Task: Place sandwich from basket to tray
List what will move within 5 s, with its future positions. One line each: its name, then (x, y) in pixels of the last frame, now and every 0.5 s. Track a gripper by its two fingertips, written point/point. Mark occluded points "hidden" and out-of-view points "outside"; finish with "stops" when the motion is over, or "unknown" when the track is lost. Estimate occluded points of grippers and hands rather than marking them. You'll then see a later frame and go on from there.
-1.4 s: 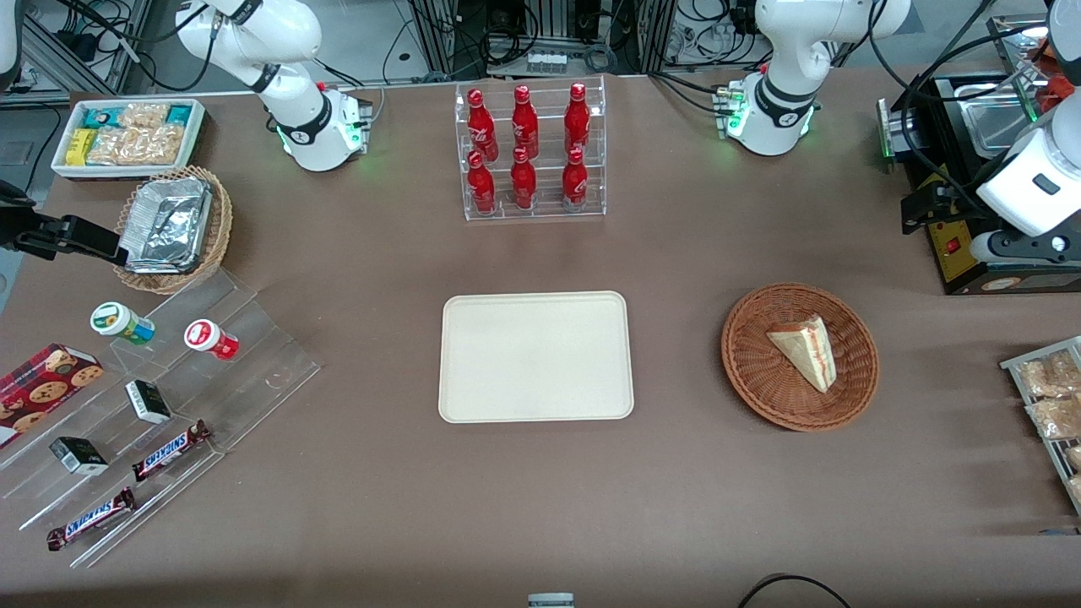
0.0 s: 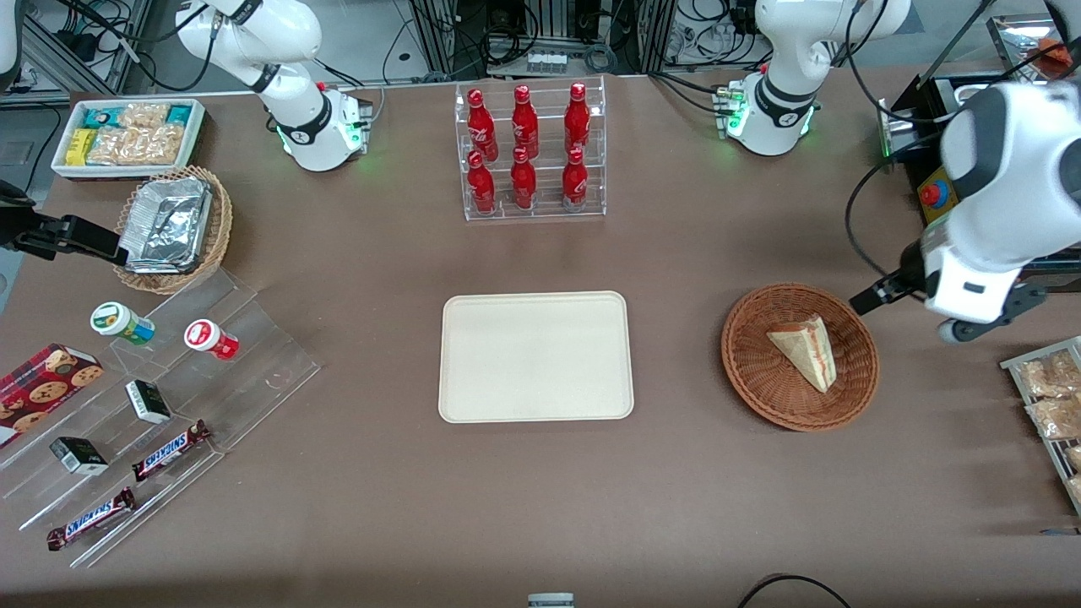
triangular sandwich: (807, 351) (807, 351) (807, 351) (807, 351) (807, 353) (809, 354) (801, 334) (722, 316) (595, 316) (547, 338) (539, 345)
gripper: (858, 306)/(907, 280) (823, 325)/(861, 297) (814, 336)/(847, 308) (795, 350)/(825, 322) (791, 350)/(818, 324) (801, 341)/(808, 335) (811, 313)/(817, 308) (716, 281)/(723, 278) (586, 277)/(594, 276) (541, 309)/(547, 308) (523, 326)/(529, 325)

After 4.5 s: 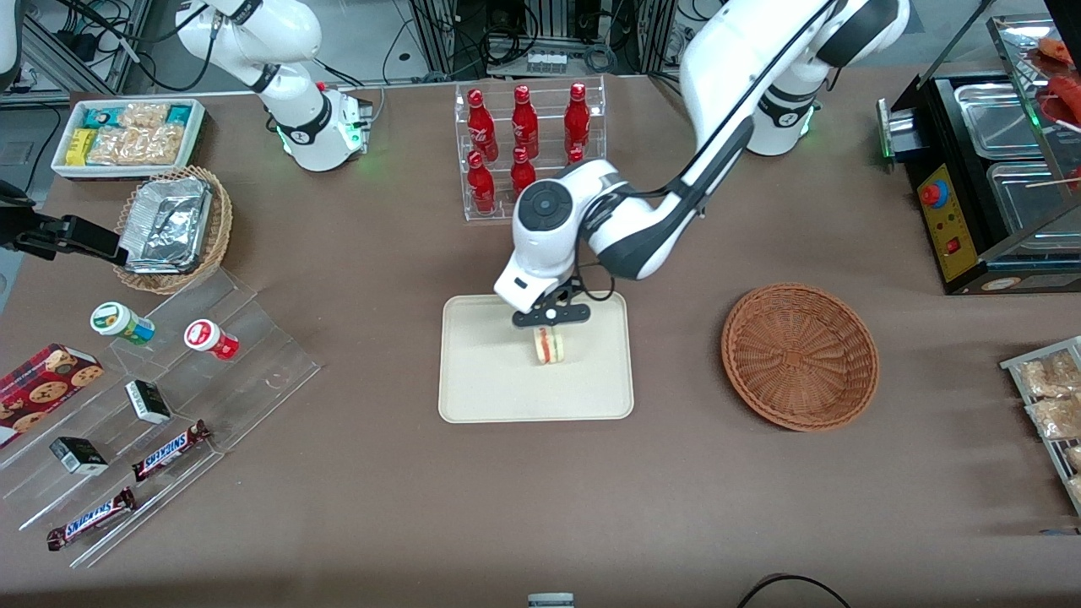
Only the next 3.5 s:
gripper: (543, 307)/(549, 306) (524, 325)/(530, 325) (523, 330)/(533, 329) (509, 330)/(552, 326) (539, 305)/(589, 290) (622, 286)/(677, 264) (736, 261)/(801, 247) (848, 236)/(918, 237)

